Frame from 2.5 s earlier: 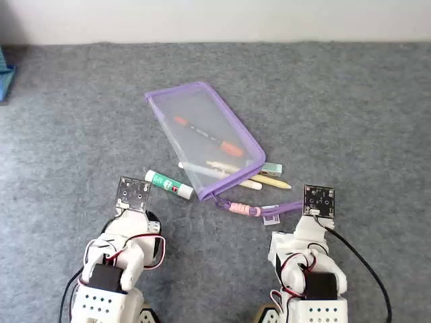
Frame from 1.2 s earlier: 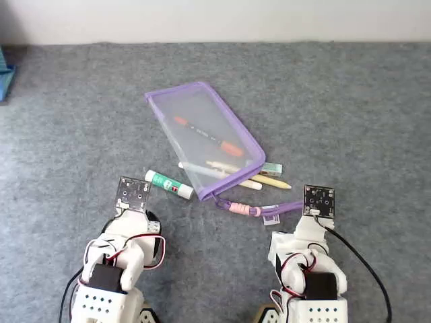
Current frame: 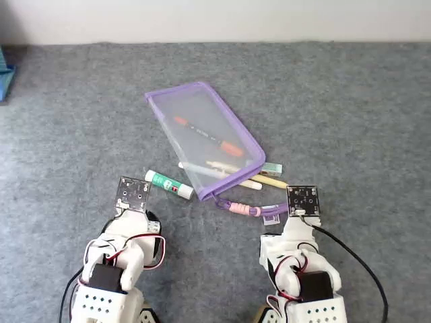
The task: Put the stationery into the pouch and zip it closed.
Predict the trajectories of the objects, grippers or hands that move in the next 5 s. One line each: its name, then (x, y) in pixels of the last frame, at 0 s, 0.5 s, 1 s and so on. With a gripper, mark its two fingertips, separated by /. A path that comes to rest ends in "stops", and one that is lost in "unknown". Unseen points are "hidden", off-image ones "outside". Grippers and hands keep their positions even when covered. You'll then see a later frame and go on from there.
left gripper: (143, 212)/(148, 213) (143, 212)/(148, 213) (143, 212)/(148, 213) (143, 212)/(148, 213) (143, 212)/(148, 213) (143, 212)/(148, 213) (143, 212)/(148, 213) (143, 212)/(148, 213) (143, 212)/(148, 213) (143, 209)/(149, 210) (151, 195)/(158, 198)
right gripper: (279, 235)/(287, 234) (288, 217)/(298, 216) (277, 207)/(290, 204) (253, 203)/(269, 194) (235, 202)/(252, 190) (237, 212)/(249, 202) (240, 209)/(245, 203) (241, 196)/(246, 191) (243, 188)/(248, 183) (242, 195)/(247, 190) (242, 194)/(247, 190)

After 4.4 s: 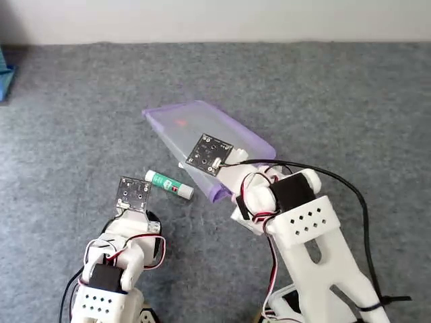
purple mesh zip pouch: (208, 146) (209, 146) (207, 145) (205, 143) (205, 144) (205, 146) (228, 154) (240, 157) (240, 159) (245, 163) (249, 166)
left gripper: (143, 212)/(148, 213) (146, 197)/(152, 199) (171, 188)/(182, 192) (190, 181)/(207, 186) (190, 181)/(207, 186) (193, 186)/(206, 191) (190, 187)/(197, 190) (179, 180)/(184, 182) (177, 178)/(186, 183) (182, 181)/(198, 190) (186, 184)/(210, 197)
right gripper: (242, 195)/(247, 190) (243, 195)/(249, 190) (236, 192)/(242, 187) (231, 189)/(236, 184) (231, 190)/(236, 185) (226, 197)/(231, 192) (225, 202)/(230, 198) (251, 191)/(256, 185) (281, 185)/(284, 179) (300, 189)/(304, 183) (320, 194)/(323, 188)

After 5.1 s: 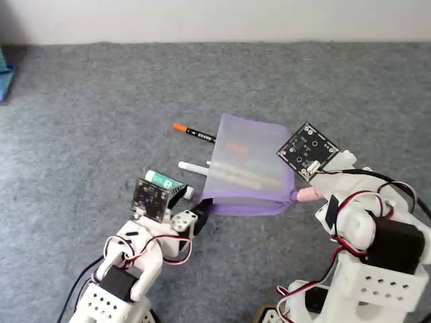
purple mesh zip pouch: (250, 167) (247, 166) (232, 155) (168, 170) (122, 178) (103, 175) (96, 172) stops
left gripper: (187, 184)/(212, 199) (195, 182)/(205, 193) (181, 159)/(189, 161) (119, 173)/(125, 173) (73, 186)/(79, 185) (53, 196)/(59, 194) (48, 199)/(54, 196) stops
right gripper: (324, 195)/(327, 189) (324, 195)/(327, 189) (316, 190)/(320, 184) (254, 165)/(258, 159) (227, 152)/(235, 144) (254, 160)/(270, 147) (249, 158)/(268, 146) (236, 155)/(254, 144) (239, 160)/(257, 148) (251, 170)/(266, 155) (260, 176)/(273, 160)

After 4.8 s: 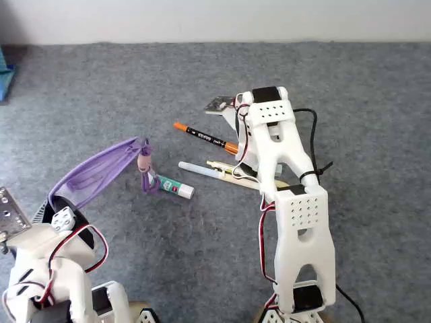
pale green eraser: (269, 169) hidden hidden hidden hidden (129, 138) (93, 155) (82, 162) (84, 173) (86, 184) (86, 184)
right gripper: (258, 176)/(272, 159) (263, 174)/(273, 161) (256, 171)/(265, 160) (240, 168)/(249, 157) (200, 176)/(210, 166) (131, 152)/(150, 142) (81, 161)/(101, 149) (70, 164)/(88, 151) (98, 159)/(118, 142) (157, 150)/(178, 135) (213, 153)/(233, 146)

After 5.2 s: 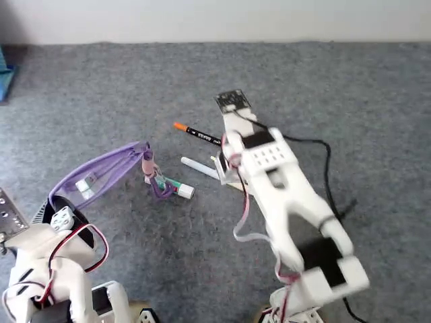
purple mesh zip pouch: (96, 176) (96, 176) (96, 176) (96, 176) (96, 176) (103, 167) (110, 160) (110, 159) (110, 159) (110, 159) (100, 156)
yellow pen: (249, 179) (249, 179) (249, 179) (244, 178) (239, 177) (230, 163) (186, 128) (115, 94) (92, 98) hidden hidden
pastel blue and cream pen: (220, 177) (220, 177) (220, 177) (216, 177) (212, 178) (211, 178) (211, 178) hidden hidden hidden (211, 178)
left gripper: (48, 199)/(54, 196) (48, 199)/(54, 196) (48, 199)/(54, 196) (48, 199)/(54, 196) (48, 199)/(54, 196) (55, 185)/(61, 182) (61, 172)/(68, 169) (63, 170)/(70, 166) (63, 170)/(70, 166) (63, 170)/(70, 166) (47, 178)/(55, 173)
right gripper: (222, 158)/(241, 151) (217, 159)/(235, 151) (218, 164)/(234, 155) (222, 160)/(234, 154) (226, 157)/(233, 154) (215, 133)/(223, 130) (171, 93)/(183, 89) (98, 62)/(116, 56) (86, 66)/(107, 62) (123, 67)/(158, 67) (211, 121)/(236, 112)

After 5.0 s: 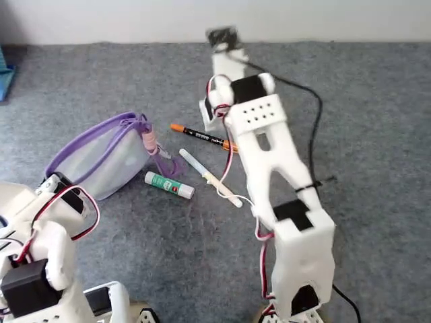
orange and black marker: (208, 138) (208, 138) (227, 151) (240, 161) (249, 170) (242, 170) (236, 171) (226, 168) (156, 152) (133, 147) (110, 141)
right gripper: (211, 121)/(236, 112) (215, 149)/(232, 138) (227, 158)/(236, 149) (237, 164)/(244, 157) (242, 168)/(249, 162) (235, 166)/(242, 161) (228, 164)/(234, 159) (210, 143)/(217, 139) (135, 128)/(145, 121) (110, 123)/(121, 116) (85, 119)/(97, 112)

